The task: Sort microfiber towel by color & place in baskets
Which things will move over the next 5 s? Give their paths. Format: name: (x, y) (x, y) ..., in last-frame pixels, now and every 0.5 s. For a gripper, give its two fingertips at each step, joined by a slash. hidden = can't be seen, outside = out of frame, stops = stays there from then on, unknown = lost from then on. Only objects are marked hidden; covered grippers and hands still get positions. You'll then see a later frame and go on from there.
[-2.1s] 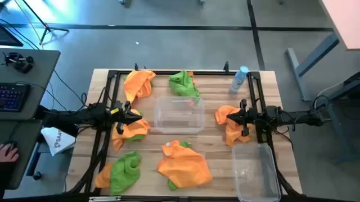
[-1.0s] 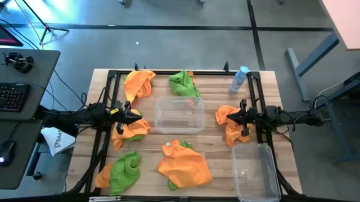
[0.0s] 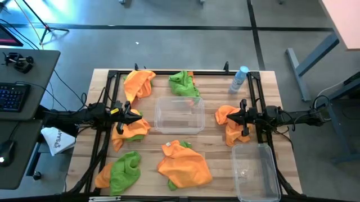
robot's right gripper: (226, 116)/(226, 116) (226, 116)/(226, 116) (226, 116)/(226, 116) (226, 116)/(226, 116) (226, 116)/(226, 116) (233, 96)/(233, 96) (244, 92)/(244, 92) (248, 107)/(253, 104) (241, 117)/(246, 112) (241, 121)/(245, 115) (243, 121)/(244, 120)

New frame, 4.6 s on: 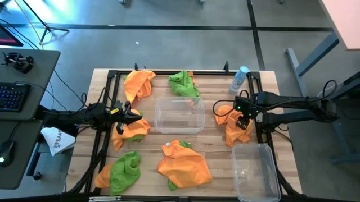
orange microfiber towel: (238, 126) (239, 120) (240, 116) (240, 113) (240, 109) (236, 114) (234, 117) stops
orange microfiber towel: (231, 121) (232, 115) (233, 110) (233, 107) (233, 103) (229, 110) (226, 116) stops
robot's right gripper: (241, 121)/(244, 116) (244, 120)/(245, 119) (244, 99)/(244, 99) (245, 96)/(245, 95) (245, 96)/(245, 95) (245, 97)/(247, 95) (238, 102)/(240, 99) (242, 116)/(245, 113) (240, 120)/(242, 118) (239, 119)/(241, 117) (236, 121)/(238, 118)

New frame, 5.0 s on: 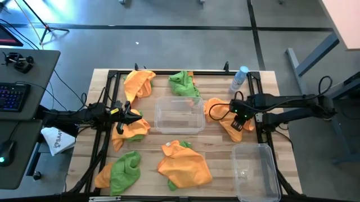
orange microfiber towel: (234, 118) (235, 118) (235, 117) (235, 116) (235, 107) (214, 86) (189, 89) (183, 107) (183, 115) (182, 118) (181, 118)
robot's right gripper: (236, 121)/(238, 118) (234, 120)/(237, 115) (234, 116)/(234, 116) (234, 110)/(234, 110) (239, 75)/(239, 75) (218, 58)/(218, 58) (192, 56)/(192, 56) (181, 88)/(181, 88) (179, 109)/(179, 109) (179, 109)/(182, 107) (180, 110)/(184, 105)

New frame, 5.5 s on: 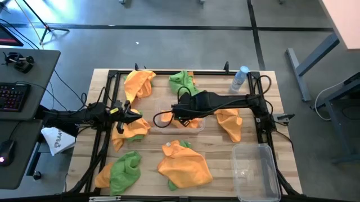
orange microfiber towel: (138, 85) (138, 85) (138, 85) (138, 85) (138, 85) (138, 85) (138, 85) (141, 84) (139, 74) (138, 62) (168, 88)
robot's left gripper: (142, 117)/(142, 117) (141, 117)/(141, 117) (140, 111)/(140, 111) (138, 102)/(138, 102) (133, 97)/(135, 97) (130, 99)/(135, 100) (126, 101)/(130, 102) (124, 94)/(124, 94) (114, 56)/(114, 56) (129, 39)/(129, 39) (163, 61)/(163, 61)
robot's right gripper: (190, 109)/(194, 105) (198, 107)/(198, 107) (215, 114)/(215, 114) (229, 107)/(229, 107) (233, 106)/(233, 106) (235, 107)/(235, 107) (235, 107)/(235, 107) (234, 106)/(234, 106) (235, 102)/(235, 102) stops

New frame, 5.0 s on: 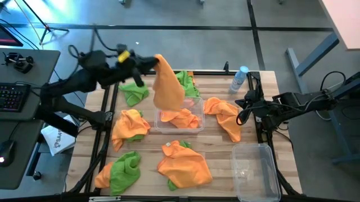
orange microfiber towel: (167, 88) (182, 99) (181, 114) (181, 116) stops
robot's left gripper: (161, 58)/(161, 58) (176, 82)/(176, 82) (177, 95)/(177, 95) (184, 110)/(184, 110) (178, 114)/(178, 114) (182, 116)/(182, 116) (185, 122)/(185, 122) (183, 125)/(186, 125) (180, 117)/(185, 118) (178, 114)/(182, 116) (177, 120)/(177, 120)
robot's right gripper: (235, 102)/(235, 102) (235, 102)/(235, 102) (235, 100)/(235, 100) (235, 102)/(235, 102) (237, 115)/(237, 115) (238, 117)/(238, 117) (238, 117)/(238, 117) (238, 117)/(238, 117) (238, 117)/(238, 117) (237, 116)/(237, 116) (228, 114)/(228, 114)

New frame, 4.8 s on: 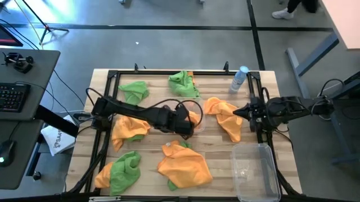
green microfiber towel: (183, 85) (183, 85) (183, 85) (183, 85) (183, 85) (183, 85) (185, 81) (186, 77) (192, 77) (213, 94) (230, 108)
orange microfiber towel: (187, 86) (187, 86) (187, 86) (187, 86) (187, 86) (187, 86) (193, 87) (198, 88) (202, 89) stops
robot's left gripper: (181, 119)/(181, 119) (171, 119)/(171, 119) (153, 115)/(153, 115) (148, 113)/(148, 113) stops
robot's right gripper: (232, 113)/(232, 113) (214, 108)/(214, 108) (194, 86)/(194, 86) (187, 80)/(190, 79) (188, 86)/(193, 84) (188, 89)/(193, 87) (189, 87)/(189, 87) (192, 69)/(192, 68) (194, 67)/(194, 67) (223, 73)/(223, 73) (243, 106)/(243, 106)

